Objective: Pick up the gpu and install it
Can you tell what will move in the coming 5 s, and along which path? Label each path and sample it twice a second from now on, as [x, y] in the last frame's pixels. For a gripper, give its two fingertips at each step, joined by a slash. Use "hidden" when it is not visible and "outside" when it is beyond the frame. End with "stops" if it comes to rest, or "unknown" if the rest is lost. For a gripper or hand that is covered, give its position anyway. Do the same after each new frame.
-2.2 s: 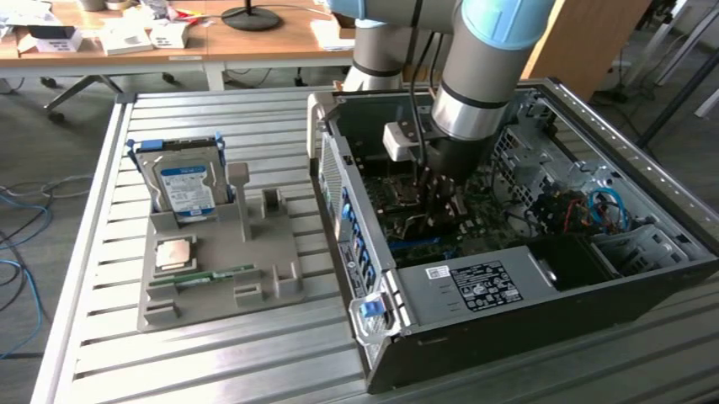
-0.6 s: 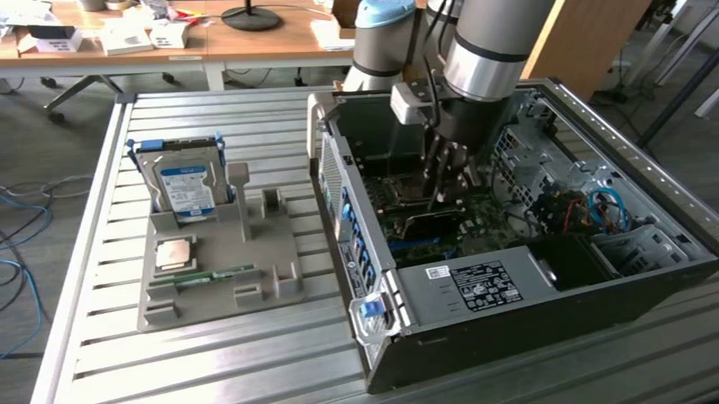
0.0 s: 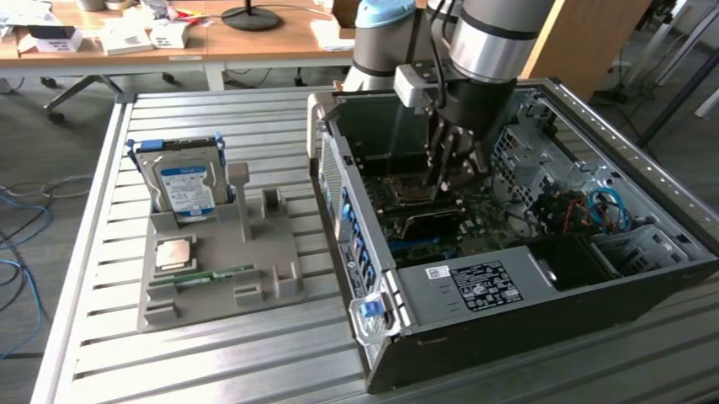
gripper: [434, 183]/[442, 196] [437, 176]/[444, 188] [439, 170]/[447, 183] [439, 169]/[447, 181] [439, 169]/[447, 181] [439, 169]/[447, 181] [439, 169]/[447, 181] [442, 173]/[444, 177] stops

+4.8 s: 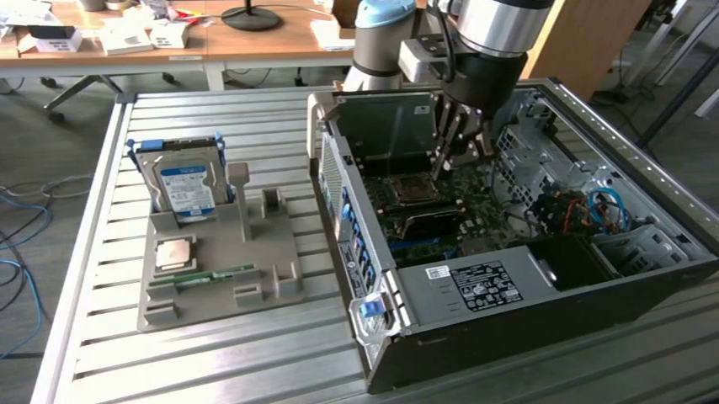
gripper: [442, 176]/[443, 176] [441, 180]/[441, 180] [440, 185]/[440, 185] [438, 189]/[438, 189] [437, 194]/[437, 194] [436, 194]/[436, 195] [432, 195]/[432, 195] [432, 194]/[432, 195] [430, 198]/[430, 198] stops

